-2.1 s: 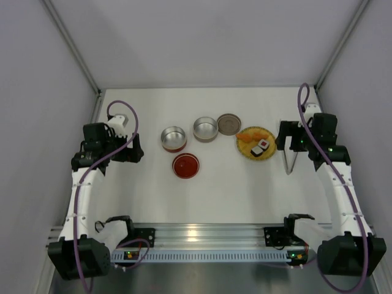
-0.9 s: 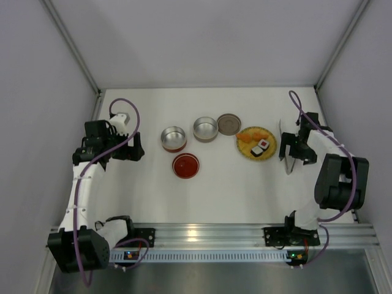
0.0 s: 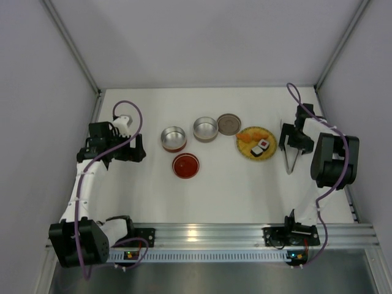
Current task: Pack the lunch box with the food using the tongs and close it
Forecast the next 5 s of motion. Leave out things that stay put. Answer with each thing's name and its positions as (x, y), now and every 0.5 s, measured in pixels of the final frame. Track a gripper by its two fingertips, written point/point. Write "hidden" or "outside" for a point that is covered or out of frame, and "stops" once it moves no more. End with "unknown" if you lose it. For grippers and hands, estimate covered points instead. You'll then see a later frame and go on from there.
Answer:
metal tongs: (290, 146) (290, 146) (291, 145) (297, 140) (297, 130) (290, 126) (276, 130) (268, 132) (267, 132) (266, 133) (266, 136)
robot's left gripper: (126, 151)/(145, 154) (126, 151)/(145, 153) (126, 151)/(145, 154) (126, 151)/(145, 154) (128, 151)/(146, 154) (135, 148)/(152, 154) (137, 147)/(153, 153) stops
robot's right gripper: (282, 150)/(301, 154) (282, 149)/(299, 152) (285, 149)/(294, 150) (295, 143)/(300, 143) (293, 133)/(297, 132) (288, 131)/(293, 128) (266, 139)/(270, 134) (265, 138)/(270, 132) (265, 139)/(270, 132) (264, 140)/(270, 134) (266, 143)/(271, 136)

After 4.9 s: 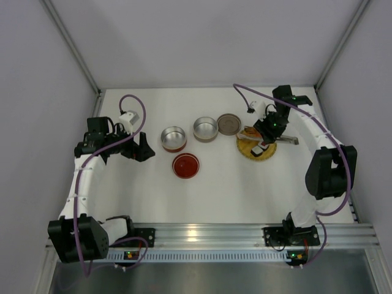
metal tongs: (266, 136) (266, 134) (265, 134) (265, 121) (239, 117) (228, 123) (224, 126) (226, 123) (248, 120) (281, 128) (283, 131)
orange fried shrimp: (244, 137) (244, 137) (244, 136) (240, 120) (213, 117) (206, 125) (202, 129) stops
robot's right gripper: (266, 143)/(271, 136) (266, 141)/(271, 134) (265, 140)/(269, 135) (265, 128)/(269, 123) (232, 123)/(235, 117) (227, 127)/(231, 122) (222, 132)/(225, 127) (221, 133)/(226, 126) (249, 115)/(256, 108) (279, 136)/(286, 128) (280, 139)/(286, 130)

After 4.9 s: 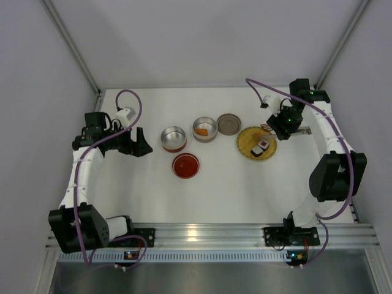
metal tongs: (284, 131) (282, 132) (281, 133) (269, 132) (256, 129) (236, 120) (229, 119) (223, 122) (222, 124) (239, 130) (272, 142)
orange fried chicken piece: (260, 136) (260, 136) (259, 135) (247, 134) (234, 131) (217, 119) (211, 116) (207, 121) (206, 125) stops
robot's right gripper: (280, 139)/(286, 130) (279, 140)/(284, 132) (279, 138)/(282, 133) (275, 134)/(278, 130) (251, 134)/(254, 130) (231, 121)/(235, 117) (226, 121)/(230, 118) (220, 126)/(224, 122) (217, 129)/(225, 122) (235, 125)/(241, 119) (274, 149)/(280, 144)

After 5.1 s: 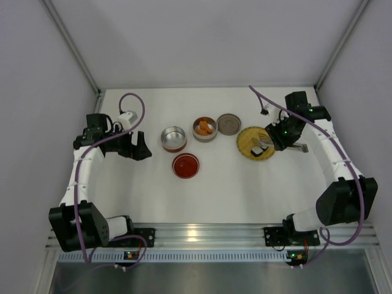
metal tongs: (279, 144) (286, 145) (290, 146) (289, 147) (289, 146) (287, 142) (284, 142) (282, 137) (270, 128) (228, 123) (197, 128)
sushi roll with red centre: (263, 145) (263, 145) (263, 145) (262, 144) (260, 142) (260, 142) (259, 142) (258, 137) (246, 127) (203, 122) (174, 129)
robot's right gripper: (277, 149)/(283, 144) (290, 151)/(295, 145) (290, 153)/(297, 146) (289, 154)/(295, 147) (287, 151)/(292, 146) (285, 149)/(291, 143) (281, 148)/(287, 142) (279, 147)/(283, 142) (278, 127)/(282, 123) (222, 126)/(226, 121) (195, 135)/(198, 130)

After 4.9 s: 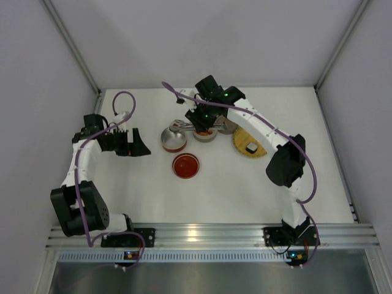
metal tongs: (198, 126) (193, 133) (192, 137) (191, 136) (203, 125) (249, 132) (279, 139) (276, 142) stops
sushi roll with red centre: (175, 127) (171, 135) (170, 142) stops
robot's right gripper: (198, 131)/(201, 126) (193, 138)/(196, 133) (190, 143)/(194, 136) (189, 143)/(193, 136) (199, 130)/(205, 123) (266, 140)/(273, 134) (275, 144)/(282, 138) (273, 148)/(280, 141) (273, 150)/(279, 144) stops

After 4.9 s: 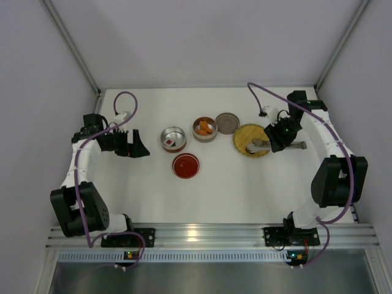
metal tongs: (276, 145) (277, 135) (235, 128) (203, 133) (194, 135) (191, 137) (190, 139) (189, 139) (189, 140) (197, 136) (250, 113)
sushi roll with pale centre: (252, 148) (252, 137) (209, 127) (182, 131) (177, 133) (175, 135) stops
robot's left gripper: (136, 151)/(149, 153) (136, 150)/(149, 152) (136, 150)/(150, 151) (137, 150)/(150, 150) (136, 146)/(150, 147) (135, 146)/(148, 146) (130, 145)/(144, 145) (129, 145)/(143, 144) (129, 145)/(144, 145) (129, 145)/(143, 145) (127, 147)/(142, 149)
robot's right gripper: (273, 151)/(279, 145) (276, 140)/(279, 136) (237, 132)/(240, 126) (201, 137)/(204, 131) (194, 136)/(197, 130) (190, 139)/(193, 134) (190, 141)/(193, 135) (190, 143)/(192, 137) (188, 145)/(193, 135) (190, 141)/(194, 133) (264, 119)/(272, 116)

